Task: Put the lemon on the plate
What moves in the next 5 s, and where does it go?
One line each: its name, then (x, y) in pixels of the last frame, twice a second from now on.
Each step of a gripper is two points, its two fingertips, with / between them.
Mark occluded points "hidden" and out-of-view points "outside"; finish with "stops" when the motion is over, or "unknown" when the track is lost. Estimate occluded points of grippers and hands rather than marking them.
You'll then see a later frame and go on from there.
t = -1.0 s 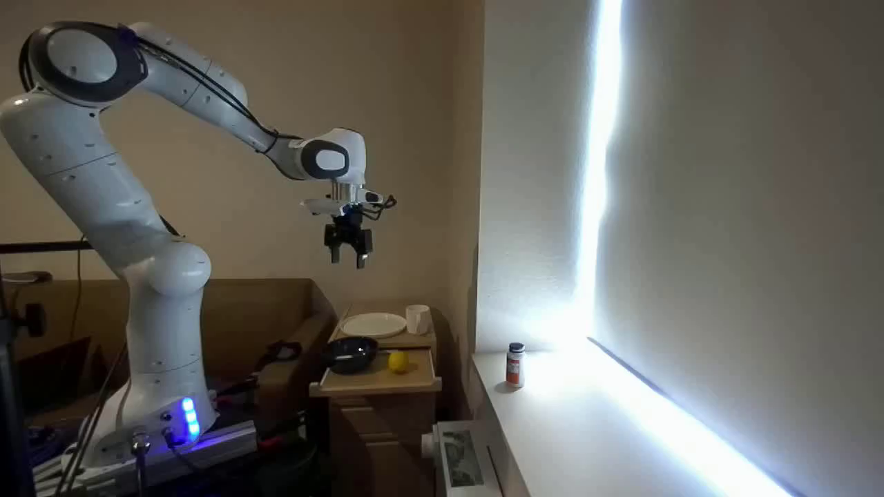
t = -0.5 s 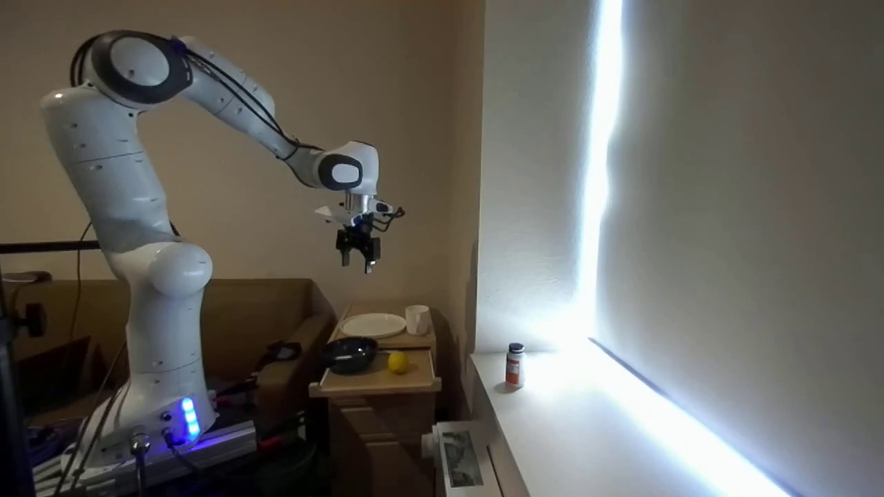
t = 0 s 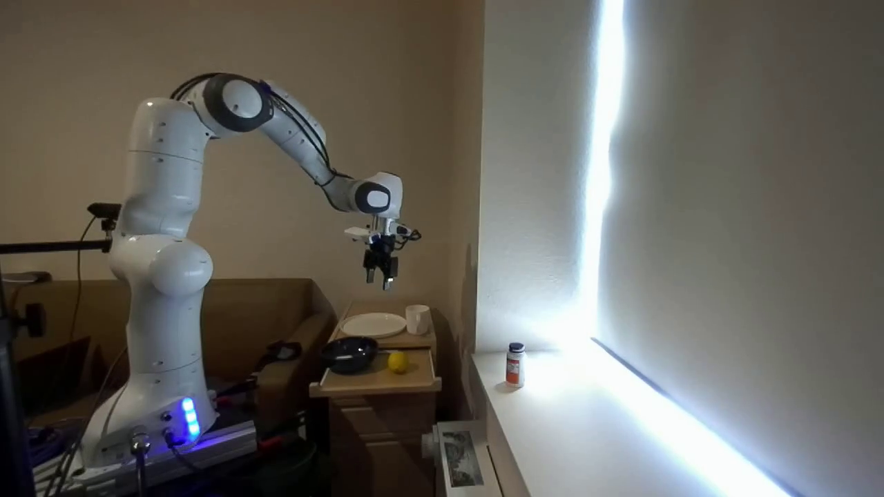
yellow lemon: (398, 362) (398, 362) (398, 362) (398, 362) (398, 362) (398, 362) (397, 358) (388, 329) (380, 300) (373, 281) (371, 297)
gripper: (387, 289)/(371, 283) (389, 297)/(373, 290) (387, 337)/(377, 328) (401, 351)/(397, 340) (400, 355)/(397, 344) (397, 365)/(395, 356) (396, 367)/(395, 359) (412, 344)/(408, 334) (388, 289)/(379, 281) (379, 285)/(369, 277) (378, 302)/(367, 298)

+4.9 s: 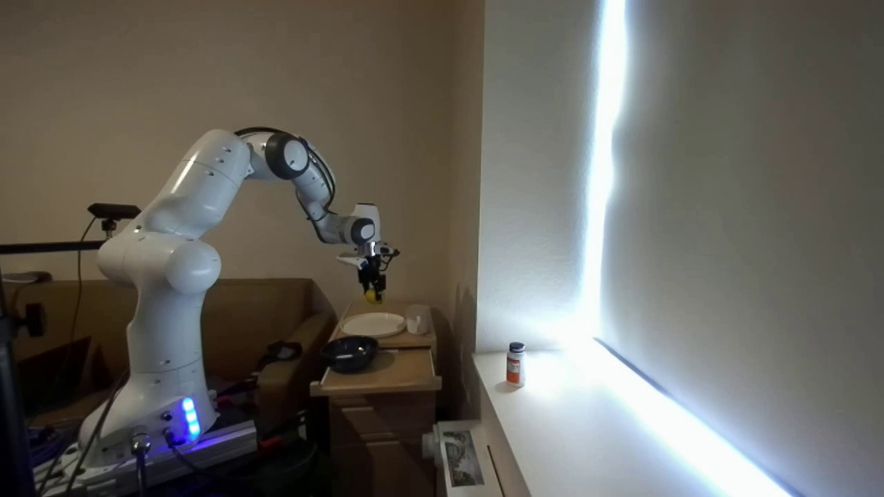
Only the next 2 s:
yellow lemon: (372, 295) (370, 305) (370, 313) (370, 319) (370, 320)
gripper: (379, 300)/(368, 296) (377, 310)/(366, 307) (378, 315)/(366, 313) (377, 323)/(365, 320) (375, 322)/(360, 318)

